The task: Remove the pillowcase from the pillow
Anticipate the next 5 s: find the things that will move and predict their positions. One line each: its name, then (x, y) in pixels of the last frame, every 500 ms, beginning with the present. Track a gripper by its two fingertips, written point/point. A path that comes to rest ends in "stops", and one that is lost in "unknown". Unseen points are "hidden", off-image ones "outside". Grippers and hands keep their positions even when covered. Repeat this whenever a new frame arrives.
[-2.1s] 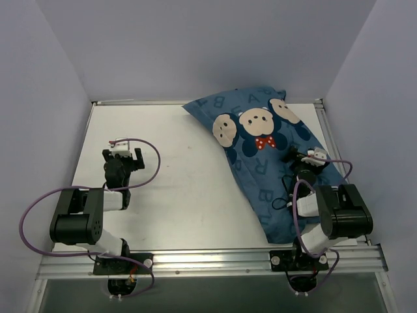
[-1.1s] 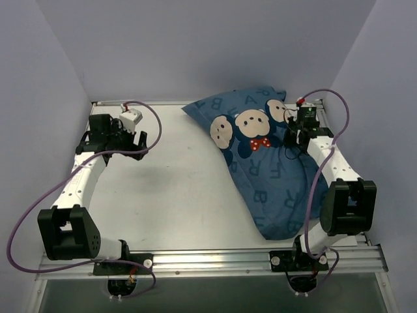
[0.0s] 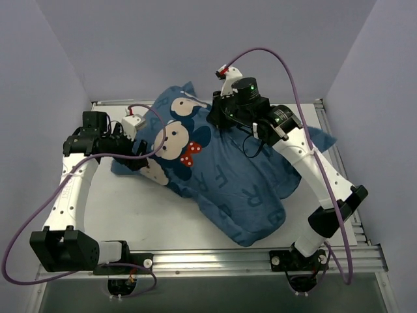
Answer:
blue cartoon-print pillowcase: (217, 160) (225, 155) (214, 151) (216, 148) (214, 147) (214, 147) (213, 147) (212, 147) (211, 147) (202, 154) (186, 179)
robot's left gripper: (132, 152)/(148, 164) (124, 159)/(139, 172) (116, 174)/(131, 186) (126, 188)/(126, 188) (122, 171)/(122, 171) (123, 170)/(123, 170) (123, 170)/(123, 170) (124, 167)/(124, 167) (123, 165)/(123, 165) (89, 123)/(89, 123) (81, 125)/(81, 125)
robot's right gripper: (208, 116)/(208, 116) (227, 121)/(227, 121) (222, 114)/(223, 113) (255, 117)/(278, 118) (276, 170)/(295, 183) (282, 176)/(287, 196) (285, 165)/(288, 186) (284, 176)/(285, 194) (288, 171)/(288, 171) (319, 122)/(319, 122) (293, 125)/(293, 125)

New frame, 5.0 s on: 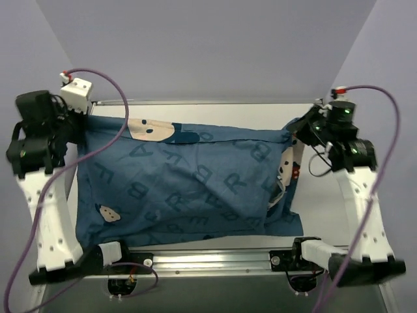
blue cartoon-print pillowcase: (184, 181) (193, 175) (189, 169) (183, 168) (182, 167) (174, 166) (169, 164) (173, 160) (169, 160) stops
white pillow: (184, 184) hidden hidden hidden hidden hidden (171, 159) (173, 155) (170, 155) stops
robot's left gripper: (85, 126)/(85, 126) (101, 127)/(122, 133) (105, 154)/(126, 163) (112, 178)/(129, 187) (117, 135)/(137, 147) (181, 138)/(193, 157) (186, 154)/(186, 154) (164, 148)/(164, 148) (183, 132)/(193, 151) (231, 154)/(236, 175) (230, 163)/(230, 163)
robot's right gripper: (289, 126)/(289, 126) (272, 127)/(287, 136) (267, 152)/(281, 159) (242, 170)/(255, 173) (236, 165)/(250, 168) (235, 153)/(244, 157) (256, 162)/(256, 162) (261, 174)/(261, 174) (247, 173)/(247, 173) (249, 173)/(249, 173) (254, 170)/(254, 170)

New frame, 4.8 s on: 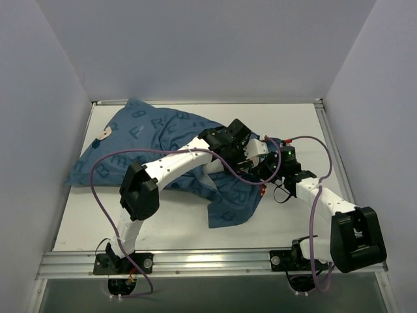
blue cartoon-print pillowcase: (168, 158) (170, 158) (172, 159) (170, 157) (166, 164) (159, 166) (158, 166) (157, 163) (152, 158) (150, 155) (149, 156)
white pillow: (167, 153) (168, 154) (169, 154) (168, 152) (165, 157) (154, 156) (153, 156) (152, 155) (150, 151) stops
robot's left gripper: (229, 153)/(233, 170) (229, 166)/(229, 166) (222, 169)/(222, 169) (207, 151)/(207, 151) (203, 165)/(203, 165) (204, 169)/(204, 169) (204, 169)/(204, 169) (203, 168)/(203, 168) (199, 140)/(199, 140) (206, 144)/(206, 145) (210, 147)/(210, 147)
robot's right gripper: (252, 171)/(252, 171) (255, 157)/(255, 157) (261, 160)/(261, 160) (258, 161)/(258, 161) (253, 158)/(253, 158) (244, 143)/(256, 145) (228, 146)/(235, 146) (245, 146)/(245, 146) (228, 154)/(228, 154) (233, 142)/(245, 144) (205, 161)/(217, 163)

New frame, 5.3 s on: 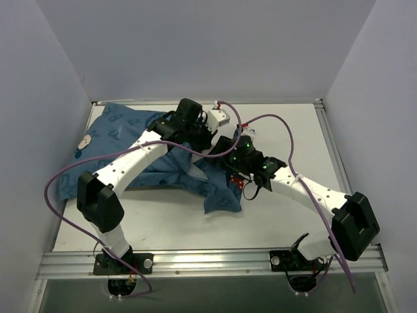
blue cartoon-print pillowcase: (149, 156) (149, 155) (149, 154) (150, 154) (144, 163) (143, 163) (143, 164) (138, 161) (134, 160) (129, 155) (125, 149)
white pillow: (147, 151) (146, 149) (147, 149) (148, 151) (142, 158) (141, 159) (140, 160) (134, 157) (131, 155) (129, 150) (126, 145)
robot's left gripper: (210, 147)/(210, 147) (210, 146)/(210, 147) (208, 130)/(208, 130) (195, 114)/(195, 114) (195, 123)/(195, 123) (198, 126)/(198, 126) (199, 127)/(199, 127) (195, 126)/(202, 132) (174, 130)/(188, 147) (149, 151)/(163, 172) (161, 159)/(165, 167)
robot's right gripper: (206, 157)/(218, 162) (208, 153)/(217, 158) (218, 166)/(219, 167) (223, 181)/(223, 181) (218, 171)/(232, 175) (211, 156)/(228, 157) (195, 154)/(210, 155) (196, 155)/(197, 155) (196, 155)/(196, 156) (188, 141)/(189, 141) (184, 128)/(185, 129)

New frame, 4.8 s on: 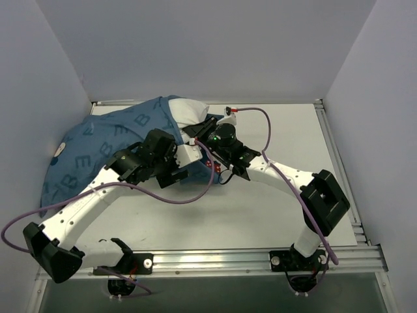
blue cartoon-print pillowcase: (125, 149) (124, 149) (129, 148) (129, 148) (132, 147) (134, 150) (138, 153) (136, 155) (134, 156) (132, 156) (122, 162)
white pillow: (126, 145) (126, 145) (131, 144) (132, 144) (139, 143) (152, 143) (161, 151) (162, 159) (162, 162) (163, 163) (160, 165)
robot's left gripper: (161, 153)/(172, 176) (154, 158)/(154, 158) (160, 152)/(169, 174) (171, 149)/(177, 163) (163, 153)/(163, 153) (123, 161)/(124, 161) (120, 172)/(126, 177) (146, 161)/(155, 178) (192, 138)/(203, 154) (199, 135)/(199, 135) (162, 128)/(162, 128)
robot's right gripper: (183, 127)/(184, 128) (188, 127)/(189, 128) (197, 129)/(197, 130) (199, 129)/(200, 130) (203, 128)/(204, 129) (217, 145)/(217, 145) (221, 172)/(222, 173) (210, 193)/(211, 193) (208, 203)/(209, 202) stops

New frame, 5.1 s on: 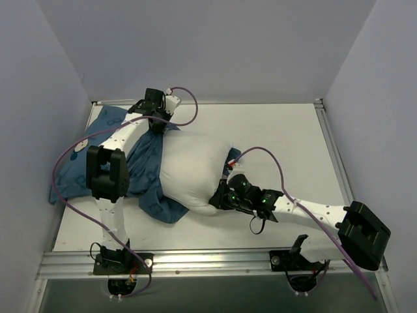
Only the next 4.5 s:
blue cartoon-print pillowcase: (120, 163) (119, 168) (119, 168) (118, 170) (131, 175) (145, 178) (166, 175) (168, 172) (177, 155) (180, 149)
white pillow: (159, 166) (157, 169) (157, 169) (155, 168) (173, 172) (188, 174) (200, 173) (200, 172) (207, 165) (211, 163)
robot's left gripper: (161, 130)/(161, 130) (170, 132)/(170, 132) (171, 132)/(171, 132) (170, 133)/(170, 133) (158, 129)/(158, 129) (150, 123)/(166, 132) (116, 159)/(133, 169) (121, 193)/(123, 194) (130, 151)/(130, 151) (131, 134)/(135, 137)
robot's right gripper: (210, 203)/(211, 203) (208, 176)/(227, 176) (204, 153)/(222, 157) (207, 152)/(207, 152) (234, 160)/(235, 160) (244, 159)/(245, 160) (257, 155)/(258, 156) (259, 151)/(261, 151) (226, 151)/(245, 148) (212, 184)/(230, 178)

